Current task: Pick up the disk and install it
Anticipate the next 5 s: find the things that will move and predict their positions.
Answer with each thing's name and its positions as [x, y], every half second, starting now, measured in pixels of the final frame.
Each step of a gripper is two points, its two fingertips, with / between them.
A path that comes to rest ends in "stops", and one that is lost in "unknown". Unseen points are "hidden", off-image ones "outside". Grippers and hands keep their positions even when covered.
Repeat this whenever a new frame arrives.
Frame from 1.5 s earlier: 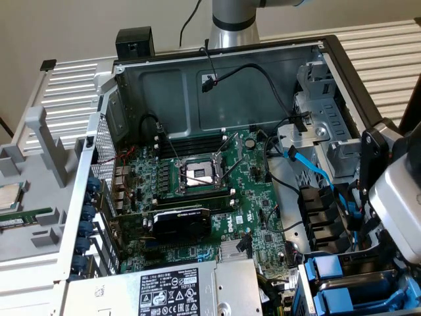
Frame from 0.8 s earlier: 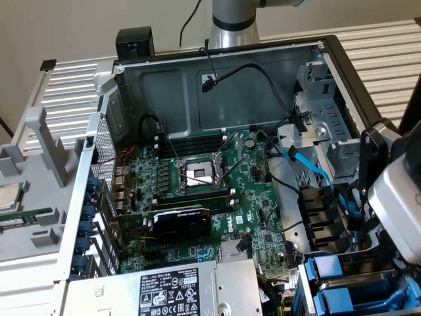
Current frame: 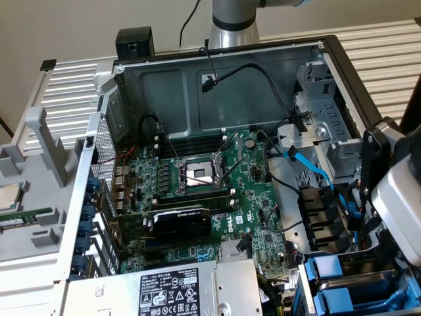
black two-finger gripper: [378, 244]/[386, 260] [376, 242]/[385, 259] [374, 240]/[384, 257] [372, 238]/[383, 256] [370, 236]/[382, 254] [370, 236]/[381, 254] [369, 236]/[381, 254] [369, 237]/[381, 254] [369, 237]/[381, 254] [371, 237]/[382, 253] [373, 236]/[385, 253]

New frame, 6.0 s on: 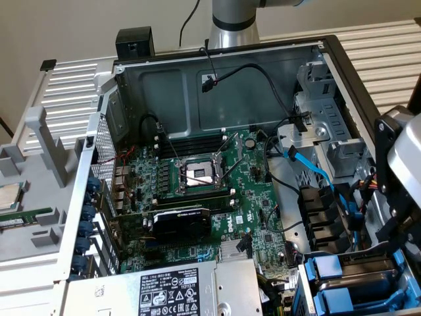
black two-finger gripper: [379, 236]/[389, 251] [379, 236]/[389, 251] [379, 236]/[389, 251] [379, 236]/[389, 251] [379, 236]/[389, 252] [378, 237]/[388, 253] [376, 240]/[386, 256] [376, 242]/[385, 257] [376, 244]/[385, 259] [374, 241]/[384, 256] [373, 238]/[382, 252]

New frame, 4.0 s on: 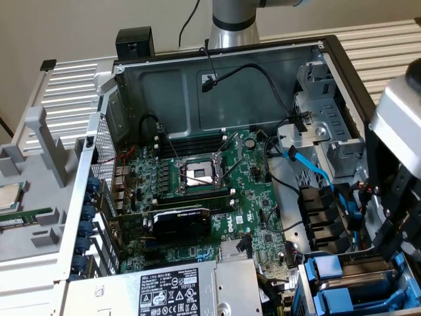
black two-finger gripper: [376, 244]/[385, 259] [374, 241]/[384, 256] [373, 238]/[382, 252] [371, 235]/[380, 249] [370, 232]/[378, 246] [368, 231]/[377, 246] [367, 234]/[375, 248] [365, 235]/[373, 249] [363, 236]/[371, 249] [361, 236]/[369, 249] [360, 238]/[367, 250]

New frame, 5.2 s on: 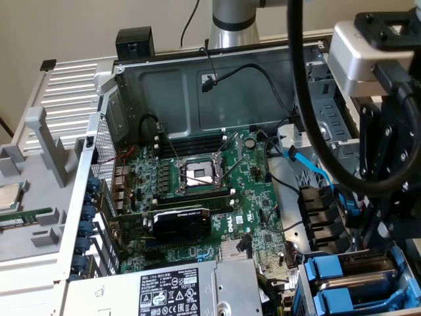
black two-finger gripper: [359, 238]/[366, 250] [359, 243]/[366, 254] [358, 246]/[365, 257] [357, 248]/[364, 258] stops

